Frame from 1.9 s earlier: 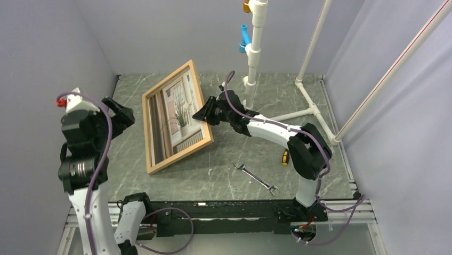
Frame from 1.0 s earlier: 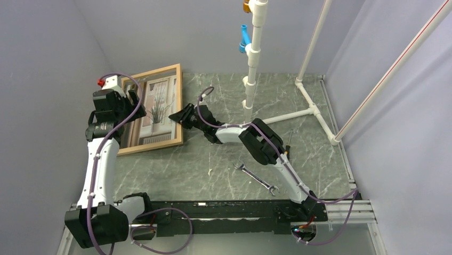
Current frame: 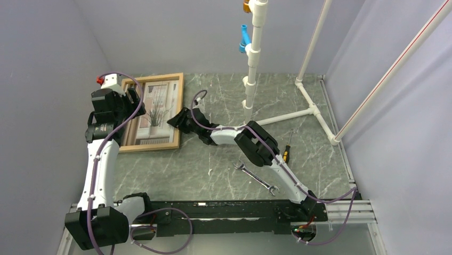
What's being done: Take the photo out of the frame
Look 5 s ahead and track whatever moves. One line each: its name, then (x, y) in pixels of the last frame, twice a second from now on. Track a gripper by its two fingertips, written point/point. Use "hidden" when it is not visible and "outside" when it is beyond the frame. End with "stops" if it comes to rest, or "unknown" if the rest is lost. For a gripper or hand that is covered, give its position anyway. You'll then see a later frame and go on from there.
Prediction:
wooden picture frame: (150, 113) (151, 114) (152, 115) (153, 115) (166, 113) (192, 119) (202, 122) (204, 122) (204, 121) (208, 118) (212, 115)
white pipe stand: (301, 79) (301, 79) (301, 79) (301, 79) (301, 79) (301, 79) (303, 78) (305, 78) (306, 78) (309, 77) (313, 77)
robot's right gripper: (169, 121)/(174, 125) (172, 125)/(187, 127) (183, 131)/(192, 130) (186, 129)/(189, 128) (197, 127)/(200, 127) (226, 138)/(230, 138) (234, 139)/(238, 139) (233, 136)/(242, 135) (236, 134)/(240, 134) (244, 129)/(248, 129) (235, 127)/(250, 125)

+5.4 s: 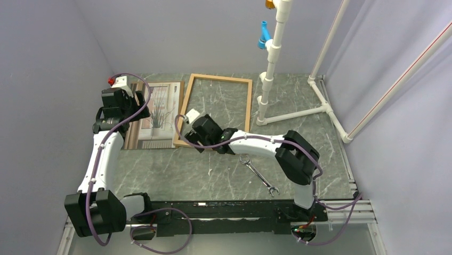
robot's left gripper: (131, 112)/(148, 108) (131, 112)/(148, 108) (131, 112)/(148, 108) (132, 112)/(149, 109) (138, 118)/(155, 115) (136, 125)/(152, 119) (138, 131)/(152, 123) (130, 131)/(145, 122) (110, 137)/(127, 126) (106, 145)/(123, 134) (110, 145)/(125, 134)
robot's right gripper: (199, 142)/(211, 130) (191, 152)/(195, 141) (196, 150)/(197, 145) (205, 150)/(205, 146) (206, 150)/(210, 136) (171, 127)/(185, 120) (169, 131)/(179, 130) (164, 135)/(168, 134) (163, 143)/(167, 141) stops

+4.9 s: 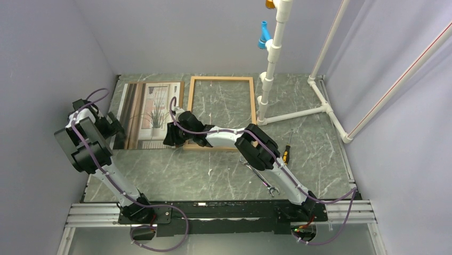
robot's left gripper: (109, 146)/(125, 134) (108, 139)/(122, 127) (110, 136)/(124, 124) (113, 142)/(128, 130) (110, 143)/(126, 131) (110, 145)/(126, 134) (110, 141)/(126, 130) (108, 144)/(124, 133) (110, 144)/(125, 133) (109, 138)/(124, 128) (115, 136)/(130, 126)
robot's right gripper: (164, 144)/(168, 142) (164, 144)/(168, 142) (164, 144)/(168, 142) (170, 140)/(174, 139) (171, 140)/(175, 138) (170, 141)/(175, 139) (170, 141)/(175, 139) (170, 141)/(175, 139) (170, 141)/(175, 139) (169, 142)/(175, 139) (168, 144)/(179, 138)

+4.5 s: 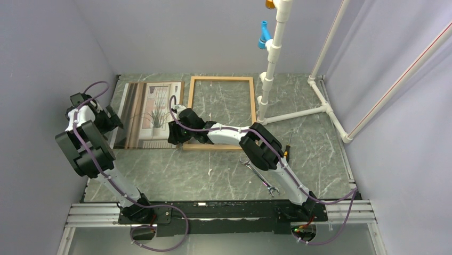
robot's left gripper: (109, 138)/(124, 128) (115, 136)/(130, 127) (116, 140)/(133, 130) (109, 144)/(126, 133) (112, 146)/(128, 136) (112, 146)/(129, 136) (116, 142)/(129, 133) (118, 139)/(124, 135) (119, 142)/(119, 142) (119, 141)/(119, 141) (118, 136)/(118, 136)
robot's right gripper: (169, 142)/(175, 139) (168, 144)/(179, 138) (167, 144)/(177, 137) (169, 144)/(175, 141) (170, 143)/(175, 140) (170, 143)/(175, 140) (170, 144)/(175, 140) (170, 144)/(175, 141) (169, 144)/(175, 141) (169, 144)/(174, 141) (159, 153)/(168, 143)

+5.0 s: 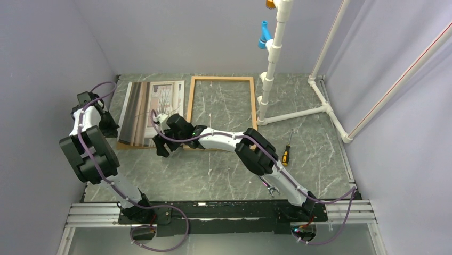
robot's left gripper: (118, 136)/(118, 136) (115, 134)/(115, 134) (111, 135)/(124, 128) (113, 147)/(131, 136) (114, 151)/(121, 143) (112, 148)/(122, 138) (117, 147)/(124, 141) (116, 147)/(123, 141) (119, 142)/(119, 142) (118, 143)/(118, 143) (114, 143)/(120, 137)
robot's right gripper: (158, 153)/(167, 143) (142, 148)/(150, 135) (150, 153)/(159, 141) (170, 141)/(179, 134) (168, 146)/(177, 139) (166, 144)/(174, 137) (165, 145)/(174, 138) (165, 146)/(174, 139) (163, 148)/(171, 140) (162, 149)/(170, 139) (159, 141)/(167, 131)

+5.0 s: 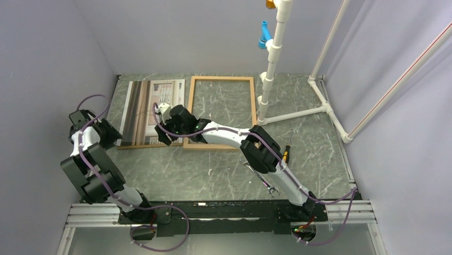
robot's left gripper: (114, 144)/(122, 137) (117, 151)/(126, 135) (110, 154)/(115, 142) (116, 146)/(119, 139) (115, 143)/(117, 137) (116, 142)/(119, 136) (117, 141)/(119, 136) (121, 138)/(122, 134) stops
robot's right gripper: (160, 140)/(167, 131) (166, 137)/(172, 131) (168, 135)/(174, 131) (168, 137)/(173, 133) (168, 138)/(173, 134) (167, 139)/(173, 135) (166, 137)/(172, 133) (165, 136)/(171, 132) (165, 136)/(171, 132) (164, 138)/(172, 132) (162, 144)/(170, 130)

